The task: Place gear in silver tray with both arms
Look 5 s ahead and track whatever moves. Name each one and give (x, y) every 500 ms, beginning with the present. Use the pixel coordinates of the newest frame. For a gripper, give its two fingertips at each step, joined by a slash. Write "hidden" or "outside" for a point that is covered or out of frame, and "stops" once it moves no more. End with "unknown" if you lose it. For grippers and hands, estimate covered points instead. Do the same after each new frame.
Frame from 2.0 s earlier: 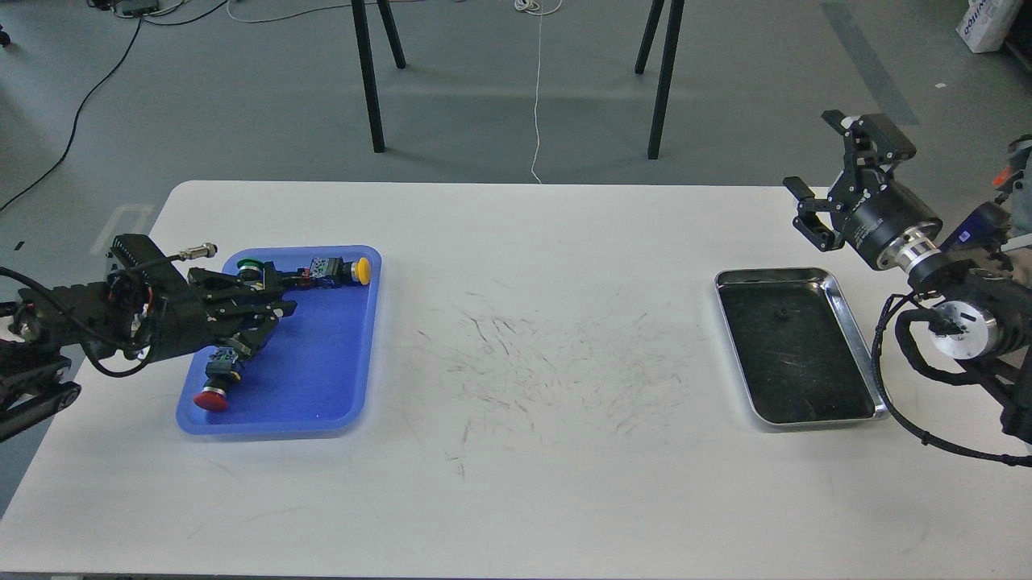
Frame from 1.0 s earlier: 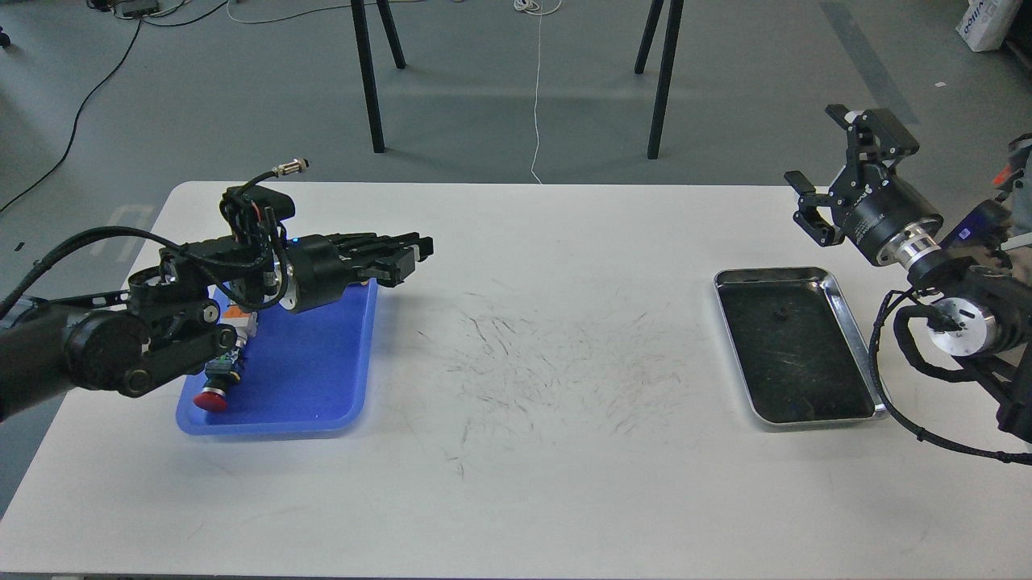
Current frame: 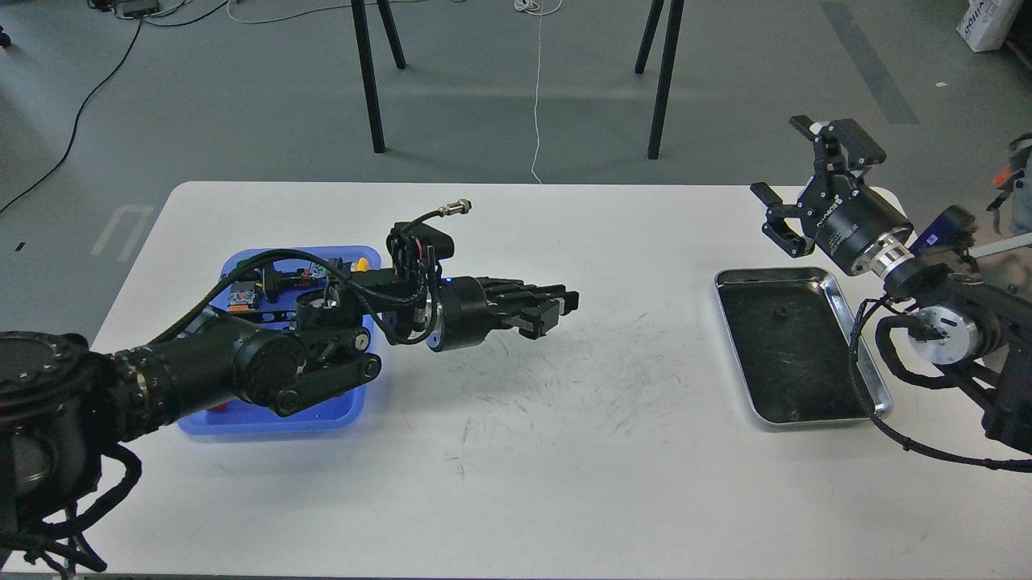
small black gear: (571, 298) (614, 338) (585, 334) (577, 331) (584, 327) (590, 335) stops
robot's left gripper: (580, 305)/(570, 299) (616, 338)/(606, 329) (578, 334)/(568, 325) (579, 333)/(566, 323) (583, 332)/(564, 317) (607, 251)/(570, 242) (586, 126)/(554, 163) (425, 82)/(421, 138) (309, 142)/(322, 197) (279, 180)/(297, 233) (279, 185)/(297, 238)
robot's right gripper: (792, 121)/(755, 183) (793, 121)/(756, 183) (794, 117)/(757, 179) (796, 121)/(759, 182) (796, 121)/(759, 183) (789, 131)/(758, 192) (782, 144)/(758, 203) (734, 174)/(736, 224) (687, 226)/(712, 258) (655, 287)/(696, 285) (621, 308)/(663, 290)

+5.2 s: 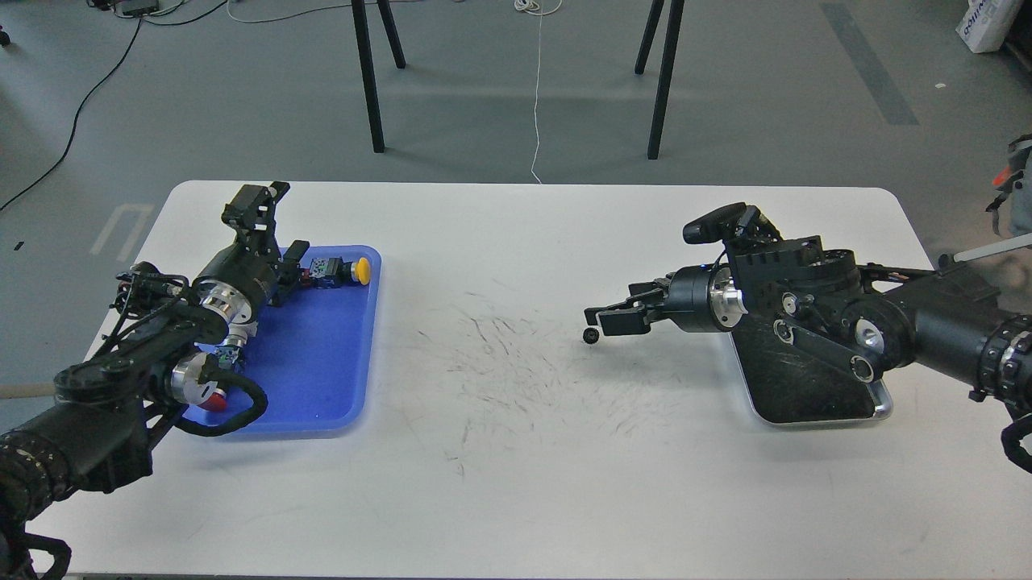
small black gear: (590, 335) (590, 335) (590, 335) (590, 335) (590, 335) (590, 335) (590, 331) (588, 319) (590, 305) (633, 283) (696, 277)
robot's left gripper: (281, 187)/(299, 239) (281, 194)/(299, 247) (279, 188)/(297, 242) (279, 187)/(297, 240) (277, 187)/(295, 240) (276, 187)/(294, 241) (269, 187)/(287, 240) (271, 180)/(291, 233) (262, 130)/(286, 187) (268, 109)/(299, 168) (279, 110)/(310, 168)
robot's right gripper: (593, 319)/(634, 297) (562, 353)/(598, 323) (572, 357)/(603, 331) (582, 352)/(609, 328) (579, 350)/(599, 333) (574, 348)/(594, 332) (578, 340)/(586, 333) (579, 329)/(587, 322) (579, 316)/(586, 309) (625, 291)/(633, 284) (692, 278)/(700, 270)

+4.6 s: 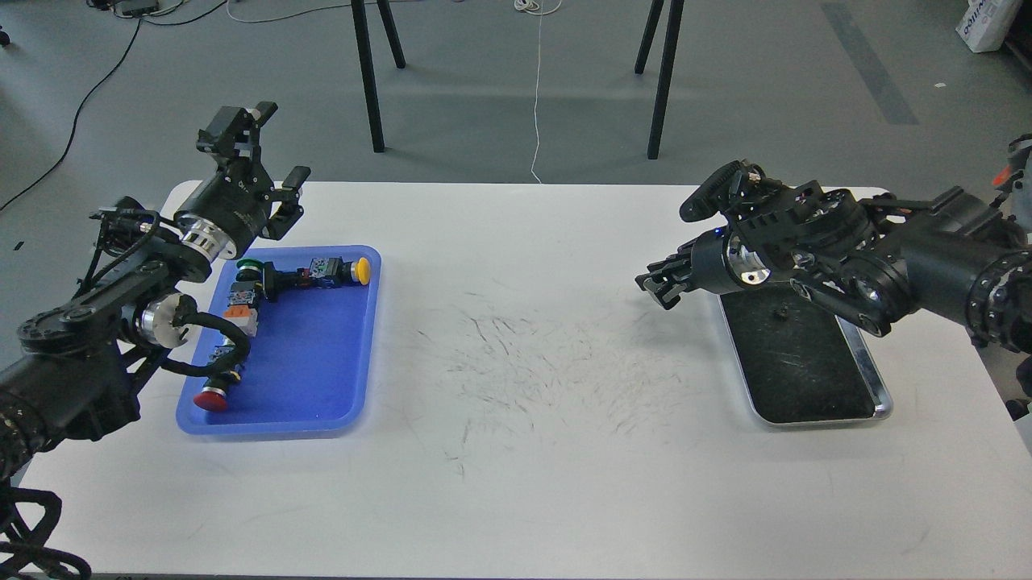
small black gear: (650, 275) (716, 277) (733, 296) (751, 316) (777, 332) (790, 351) (795, 355) (798, 358) (803, 367) stops
robot's left gripper: (269, 109)/(299, 167) (281, 110)/(312, 168) (282, 111)/(312, 169) (282, 109)/(312, 167) (283, 107)/(313, 165) stops
robot's right gripper: (645, 284)/(653, 277) (709, 284)/(718, 276) (747, 310)/(756, 303) (745, 327)/(753, 320) (771, 341)/(779, 333) (785, 357)/(793, 349) (792, 364)/(801, 354) (791, 375)/(828, 337) (765, 315)/(811, 287) (748, 234)/(798, 222) (774, 165)/(812, 191)

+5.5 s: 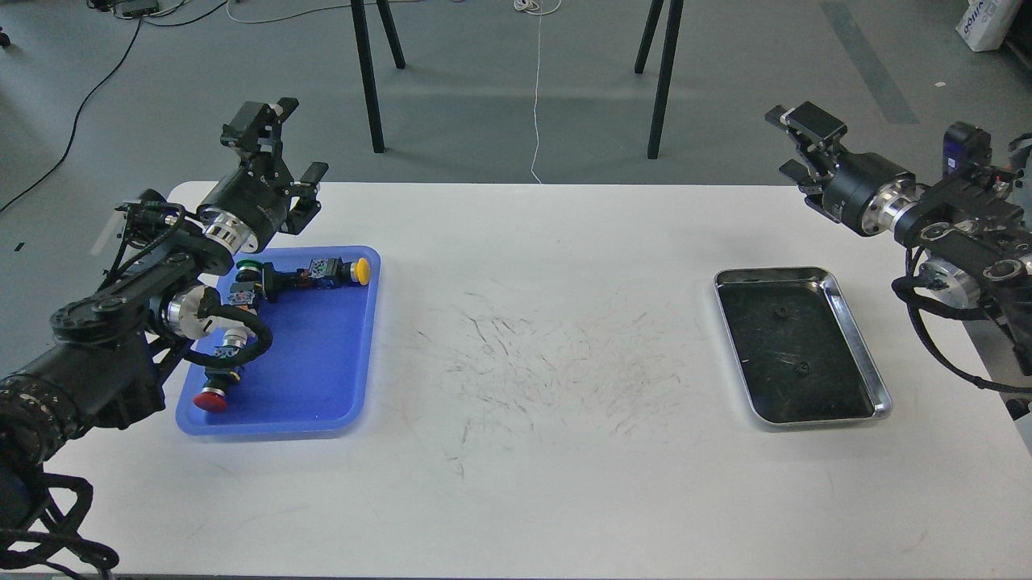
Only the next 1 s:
robot's right gripper: (770, 113)/(781, 164) (778, 85)/(750, 146) (835, 61)/(778, 116)

